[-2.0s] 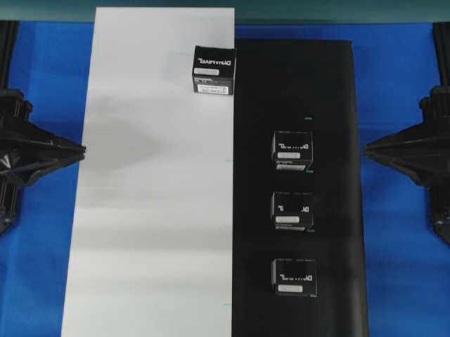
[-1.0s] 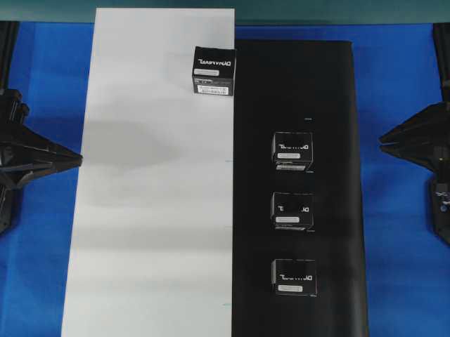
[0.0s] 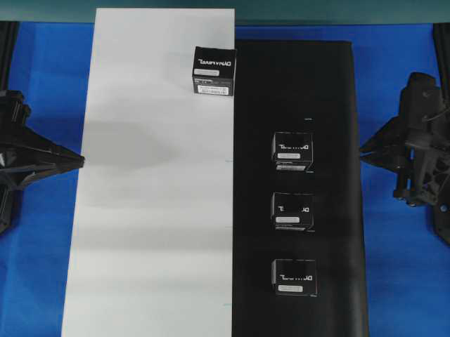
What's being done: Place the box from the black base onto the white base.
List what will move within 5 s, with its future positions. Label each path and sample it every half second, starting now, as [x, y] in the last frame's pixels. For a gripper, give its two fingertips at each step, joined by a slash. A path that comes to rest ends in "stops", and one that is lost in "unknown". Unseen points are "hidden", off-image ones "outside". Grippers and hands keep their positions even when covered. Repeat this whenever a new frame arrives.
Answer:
robot's left gripper: [64, 151]/[64, 152] [64, 152]/[64, 152] [67, 155]/[67, 155] [63, 151]/[63, 152] [60, 150]/[60, 150] [58, 147]/[58, 147] [53, 142]/[53, 142] [48, 137]/[48, 137] stops
robot's right gripper: [360, 164]/[361, 151] [349, 157]/[353, 135] [333, 164]/[340, 116] [326, 161]/[333, 113] [331, 163]/[341, 117] [324, 168]/[334, 124] [314, 174]/[322, 130] [303, 175]/[309, 130] [292, 174]/[297, 128] [283, 175]/[288, 129] [281, 175]/[286, 129]

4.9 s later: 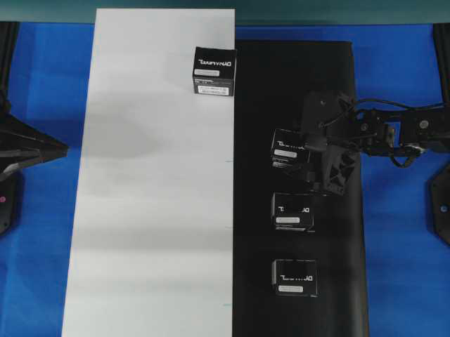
black Dynamixel box: [291, 150] [291, 150] [292, 150] [297, 145] [309, 124] [297, 121] [274, 122] [240, 125] [213, 131] [210, 136] [210, 138]
robot's left gripper: [46, 137]/[46, 138] [46, 137]/[45, 138] [44, 137]/[44, 137] [44, 137]/[44, 137] [44, 137]/[44, 137] [44, 137]/[44, 137] [44, 138]/[44, 139] [45, 142]/[45, 143] [43, 143]/[43, 143] [37, 142]/[37, 143] [36, 144]/[36, 144]
robot's right gripper: [281, 175]/[286, 129] [282, 174]/[286, 131] [283, 173]/[286, 141] [289, 166]/[292, 134] [300, 148]/[304, 113] [294, 140]/[298, 104] [268, 151]/[269, 113] [230, 149]/[229, 110] [206, 155]/[204, 116] [203, 161]/[201, 123] [205, 163]/[203, 125]

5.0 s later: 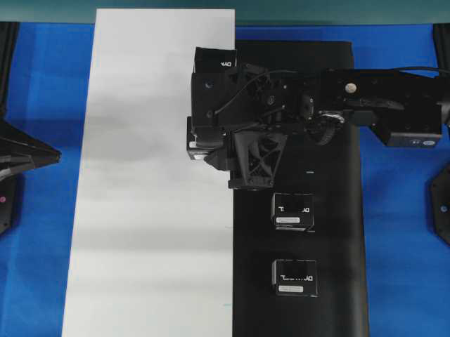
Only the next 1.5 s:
robot's right gripper: [205, 164]/[203, 126] [205, 166]/[204, 128] [208, 172]/[206, 125] [208, 173]/[206, 120]

